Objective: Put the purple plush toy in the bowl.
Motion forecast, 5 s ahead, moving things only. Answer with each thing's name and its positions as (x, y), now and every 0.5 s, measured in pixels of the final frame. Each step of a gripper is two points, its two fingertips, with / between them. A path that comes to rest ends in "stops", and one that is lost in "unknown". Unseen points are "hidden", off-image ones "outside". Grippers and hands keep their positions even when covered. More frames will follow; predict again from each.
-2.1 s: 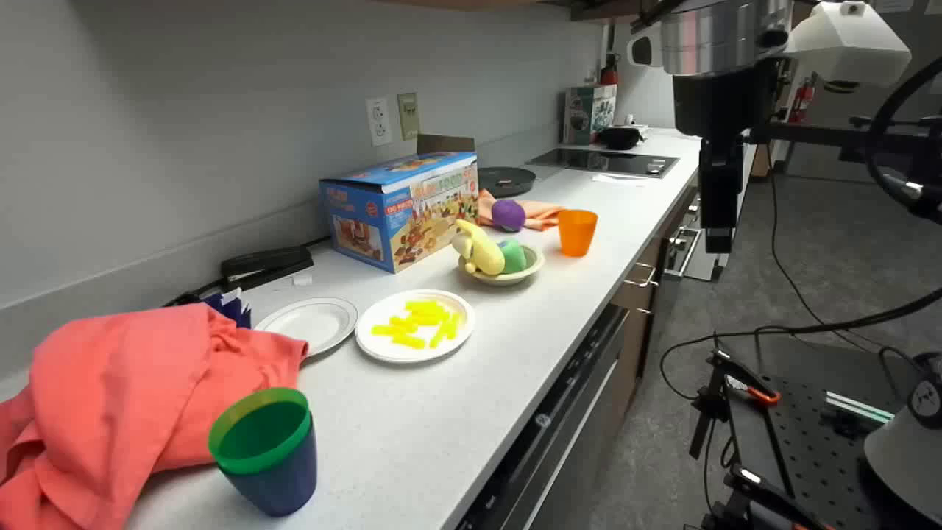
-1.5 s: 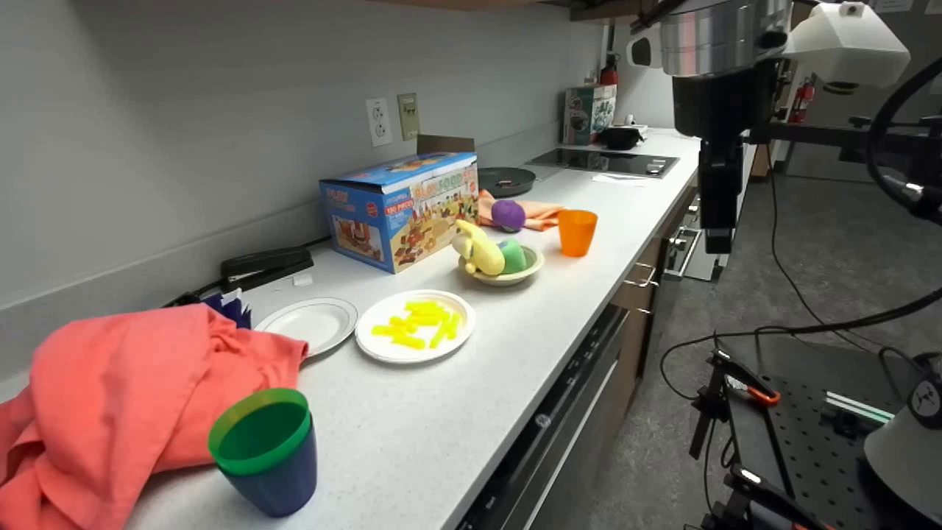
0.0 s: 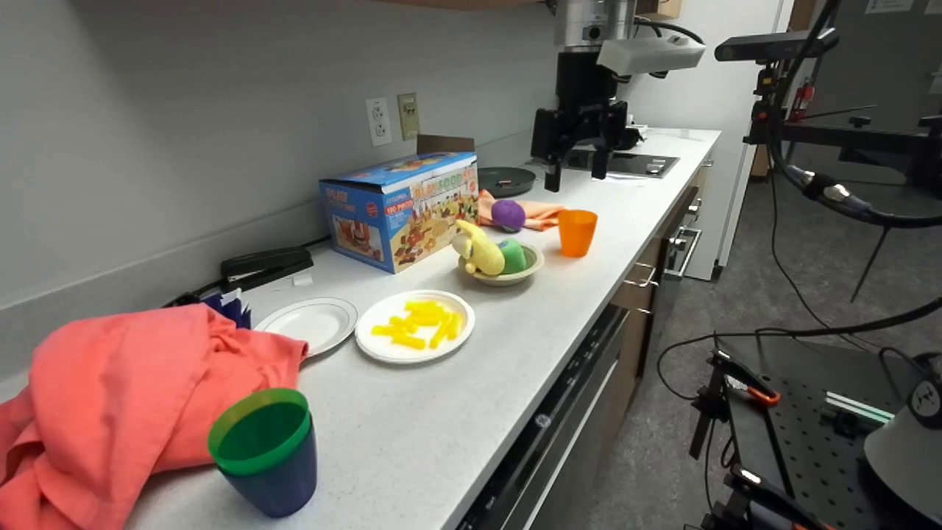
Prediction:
gripper: (597, 177)/(555, 189) (589, 176)/(546, 188) (571, 171)/(528, 179) (568, 168)/(527, 176) (562, 166)/(525, 178) (562, 166)/(524, 178) (562, 167)/(524, 179) (549, 177)/(518, 194) (528, 171)/(500, 188) (514, 199)/(489, 216) (523, 205)/(509, 217)

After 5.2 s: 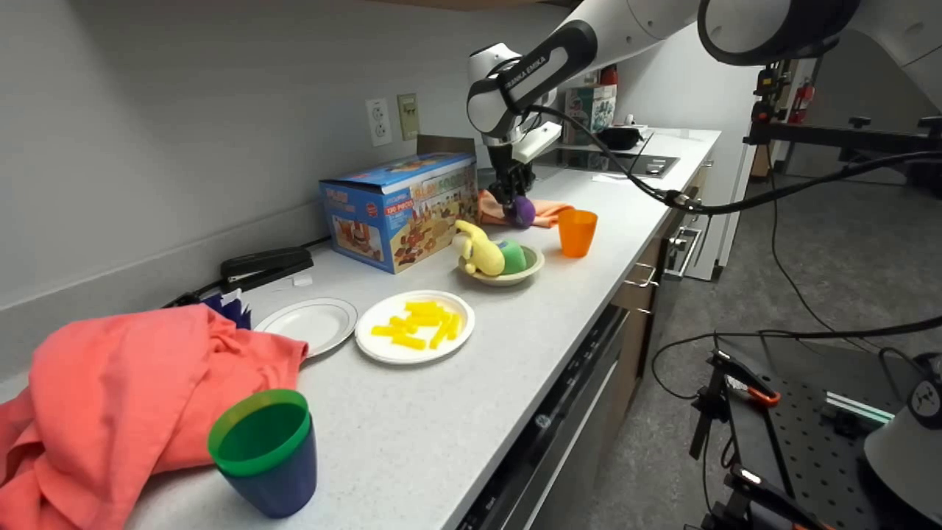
purple plush toy: (518, 212) (497, 207) (475, 202) (475, 205) (478, 210) (483, 217) (487, 220) (486, 221) (483, 226) (487, 233) (481, 234)
gripper: (523, 204)/(515, 212) (498, 203)/(494, 208) (476, 197)/(474, 203) (472, 200)/(471, 205) (483, 209)/(482, 214) (483, 215)/(482, 220) (487, 220)/(488, 225) (483, 214)/(485, 226) (474, 194)/(480, 220) (471, 177)/(478, 204) (476, 179)/(477, 206)

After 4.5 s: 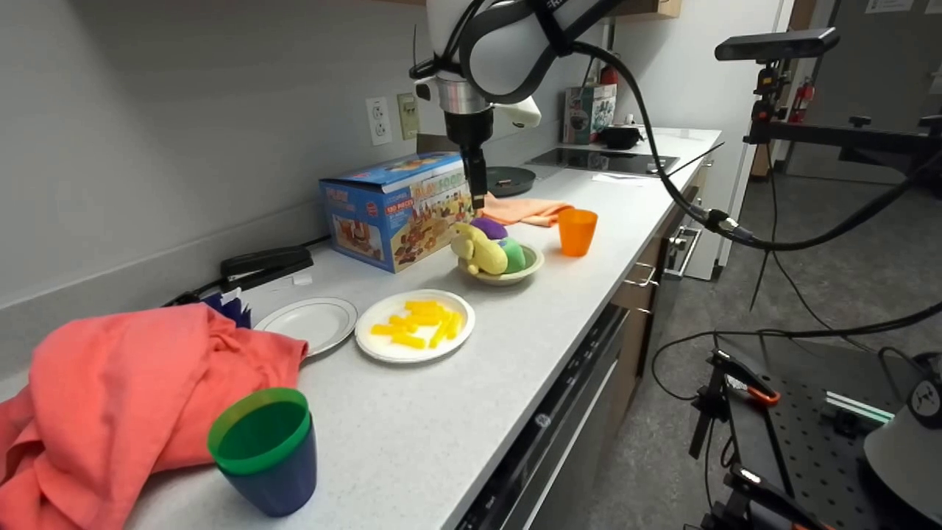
purple plush toy: (487, 233) (482, 234) (481, 234) (481, 234) (481, 234) (482, 233) (480, 228) (480, 206) (483, 194) (482, 204) (486, 208)
gripper: (471, 178)/(478, 205) (476, 178)/(478, 205) (467, 195)/(458, 220) (476, 187)/(466, 212) (487, 201)/(477, 225) (489, 215)/(482, 232) (487, 223)/(484, 229) (485, 201)/(484, 205) (486, 182)/(487, 186) (486, 197)/(488, 201) (486, 199)/(488, 204)

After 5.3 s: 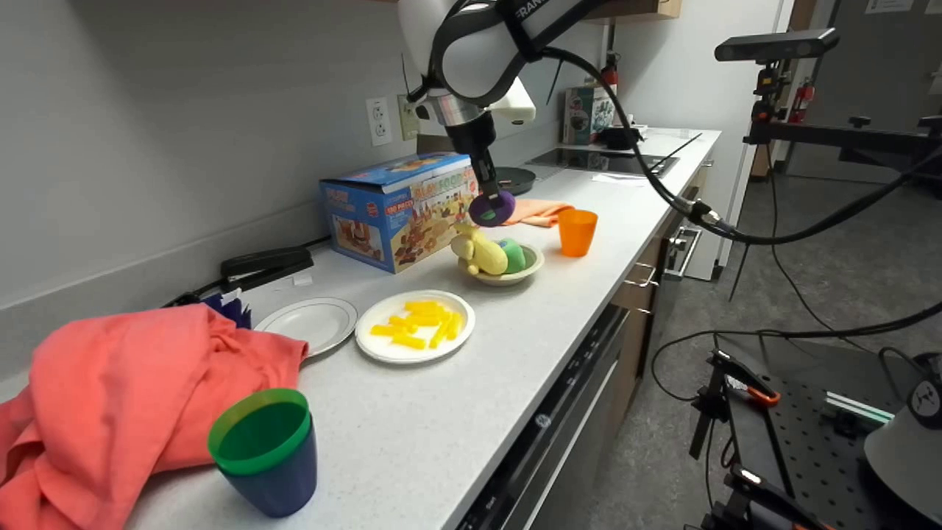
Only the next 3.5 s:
purple plush toy: (492, 208) (494, 223) (496, 226) (497, 229) (499, 230) (488, 234) (478, 234) (475, 231)
gripper: (495, 199)/(497, 203) (498, 215)/(499, 220) (511, 210)/(512, 215) (504, 220)/(504, 225) (504, 220)/(505, 226) (505, 208)/(506, 230) stops

